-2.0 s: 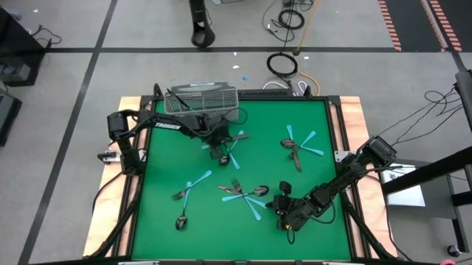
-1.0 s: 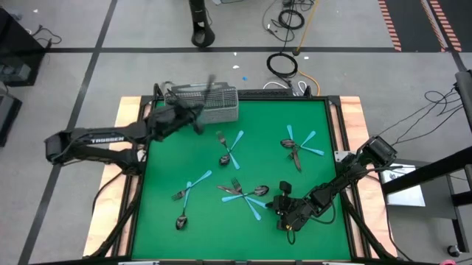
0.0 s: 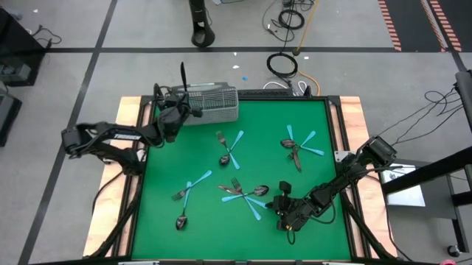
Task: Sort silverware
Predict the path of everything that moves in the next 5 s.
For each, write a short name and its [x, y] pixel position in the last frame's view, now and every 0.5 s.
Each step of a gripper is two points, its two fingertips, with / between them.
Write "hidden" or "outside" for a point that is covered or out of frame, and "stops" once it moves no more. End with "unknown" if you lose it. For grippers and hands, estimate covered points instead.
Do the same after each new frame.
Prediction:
blue-handled knife: [186, 89] [188, 99] [180, 101] stops
robot's left gripper: [188, 94]/[188, 94] [187, 94]/[190, 95] [190, 93]/[193, 95] [205, 111]/[208, 114] [226, 139]/[227, 143] [254, 160]/[254, 165] [261, 156]/[261, 165] [276, 127]/[274, 134] [285, 128]/[283, 135] [270, 129]/[268, 136] [279, 130]/[276, 137]
robot's right gripper: [266, 205]/[266, 205] [265, 205]/[265, 205] [265, 205]/[265, 205] [260, 202]/[260, 202] [282, 177]/[282, 177] [290, 173]/[292, 168] [292, 177]/[295, 169] [295, 184]/[298, 177] [296, 188]/[299, 181] [301, 165]/[308, 160] [299, 154]/[305, 151]

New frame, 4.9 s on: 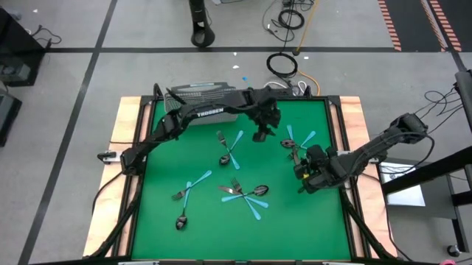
blue-handled spoon: [302, 147] [302, 147] [302, 148] [295, 166] [294, 169] stops
robot's left gripper: [278, 128]/[275, 135] [277, 123]/[274, 131] [271, 123]/[269, 130] [270, 124]/[267, 132] [265, 126]/[262, 133] [265, 126]/[262, 133] [290, 145]/[285, 151] [296, 137]/[292, 144] [305, 147]/[303, 155] [296, 125]/[299, 131] [293, 140]/[293, 147]
robot's right gripper: [301, 158]/[308, 155] [296, 136]/[297, 135] [289, 138]/[289, 138] [286, 153]/[286, 153] [290, 151]/[290, 151] [290, 168]/[290, 168] [301, 196]/[301, 196] [301, 197]/[301, 197] [301, 197]/[301, 197] [301, 199]/[301, 199] [299, 203]/[299, 203]

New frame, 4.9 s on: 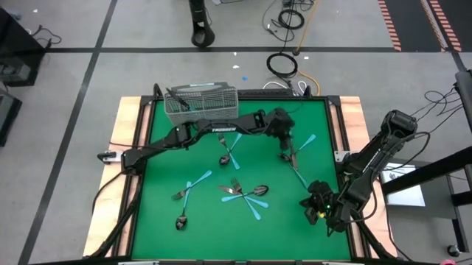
blue-handled knife: [293, 147] [293, 147] [293, 147] [293, 147] [293, 147] [292, 147] [292, 149] [284, 145] [271, 137] [261, 132] [258, 134]
robot's left gripper: [292, 133]/[294, 139] [288, 134]/[286, 141] [280, 135]/[278, 143] [250, 102]/[251, 110] [227, 116]/[228, 124] [225, 116]/[226, 125] [225, 118]/[226, 126] [228, 121]/[228, 130] [238, 133]/[238, 140] [246, 133]/[247, 139] [252, 127]/[254, 132]
robot's right gripper: [299, 203]/[299, 203] [299, 203]/[299, 203] [300, 172]/[300, 172] [292, 150]/[295, 148] [290, 145]/[297, 142] [287, 146]/[293, 143] [290, 148]/[291, 148] [288, 144]/[288, 144] [272, 136]/[272, 136] [258, 131]/[259, 131] [256, 134]/[256, 134]

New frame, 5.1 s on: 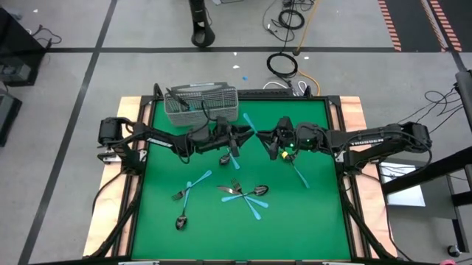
blue-handled knife: [257, 134] [255, 134] [256, 130] [255, 129] [245, 122] [202, 99] [173, 87] [172, 93] [182, 102] [187, 120] [192, 138]
robot's left gripper: [252, 127]/[254, 132] [257, 126]/[260, 131] [257, 125]/[259, 128] [257, 123]/[258, 124] [254, 119]/[255, 119] [214, 97]/[214, 97] [182, 88]/[182, 89] [178, 94]/[178, 95] [186, 102]/[186, 103] stops
robot's right gripper: [256, 134]/[256, 134] [254, 133]/[254, 133] [255, 129]/[255, 129] [255, 129]/[255, 128] [262, 130]/[265, 124] [266, 133]/[269, 127] stops

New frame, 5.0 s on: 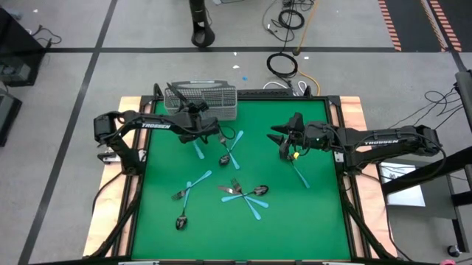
blue-handled knife: [192, 138] [191, 144] [191, 144] [191, 144] [191, 144] [193, 146] [197, 148] stops
robot's left gripper: [188, 100]/[183, 103] [187, 96]/[184, 101] [189, 136]/[190, 143] [177, 156]/[178, 163] [178, 155]/[179, 162] [178, 154]/[179, 161] [183, 161]/[184, 168] [192, 162]/[193, 168] [179, 146]/[182, 151] [182, 143]/[185, 148] [184, 149]/[186, 153]
robot's right gripper: [267, 135]/[270, 129] [266, 134]/[269, 127] [241, 145]/[243, 139] [205, 155]/[209, 148] [196, 157]/[200, 151] [207, 156]/[208, 155] [212, 154]/[212, 154] stops

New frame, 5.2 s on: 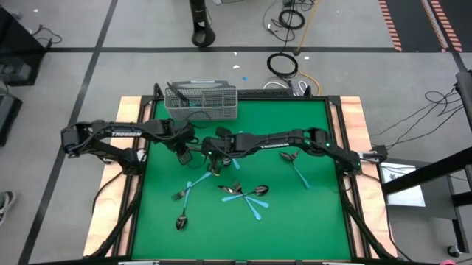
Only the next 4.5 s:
robot's left gripper: [185, 148]/[187, 153] [187, 147]/[190, 152] [191, 145]/[194, 149] [191, 145]/[194, 150] [191, 146]/[193, 150] [190, 146]/[193, 151] [190, 146]/[193, 151] [190, 146]/[192, 151] [200, 147]/[201, 153] [200, 147]/[200, 153]
robot's right gripper: [210, 151]/[210, 151] [222, 154]/[222, 154] [228, 152]/[228, 152] [229, 155]/[229, 155] [222, 157]/[222, 157] [221, 160]/[221, 160] [221, 153]/[221, 153] [223, 154]/[223, 154] [227, 155]/[227, 155] [230, 159]/[230, 159]

